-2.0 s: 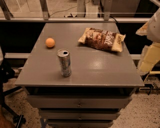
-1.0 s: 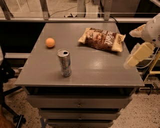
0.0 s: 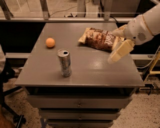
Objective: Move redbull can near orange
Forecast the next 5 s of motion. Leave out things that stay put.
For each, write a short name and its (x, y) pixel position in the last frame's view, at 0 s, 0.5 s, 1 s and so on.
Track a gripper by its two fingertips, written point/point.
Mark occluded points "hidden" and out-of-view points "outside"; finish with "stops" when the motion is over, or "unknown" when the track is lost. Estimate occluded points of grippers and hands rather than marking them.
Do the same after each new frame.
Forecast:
silver redbull can: (64, 63) (64, 63) (64, 63) (64, 63) (64, 63) (64, 63) (64, 63) (64, 63) (64, 63) (73, 57) (76, 55)
robot gripper with yellow fingers: (110, 62)/(113, 32) (96, 64)/(94, 33) (84, 68)/(79, 38) (77, 70)/(75, 40) (73, 72)/(72, 42) (70, 73)/(70, 43) (65, 73)/(66, 43) (61, 68)/(60, 50) (60, 63)/(58, 52) (68, 56)/(68, 46) (71, 54)/(72, 44)

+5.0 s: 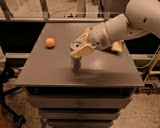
silver redbull can: (76, 55) (77, 46) (76, 42) (73, 41) (70, 39) (69, 38) (66, 36) (63, 36) (62, 37) (60, 36) (59, 36)
robot gripper with yellow fingers: (71, 54)/(72, 44) (73, 45)/(73, 34) (71, 40)/(72, 31) (68, 38)/(69, 30) (65, 36)/(66, 29) (63, 34)/(65, 28) (60, 32)/(62, 26) (58, 32)/(59, 26) (56, 32)/(58, 26) (54, 32)/(56, 26) (53, 32)/(55, 26)

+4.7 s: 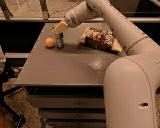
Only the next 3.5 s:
robot gripper with yellow fingers: (54, 32)/(56, 26) (53, 32)/(55, 26) (52, 33)/(54, 27) (52, 33)/(54, 27) (52, 35)/(56, 26) (54, 36)/(59, 24) (57, 37)/(63, 22) (58, 38)/(66, 21)

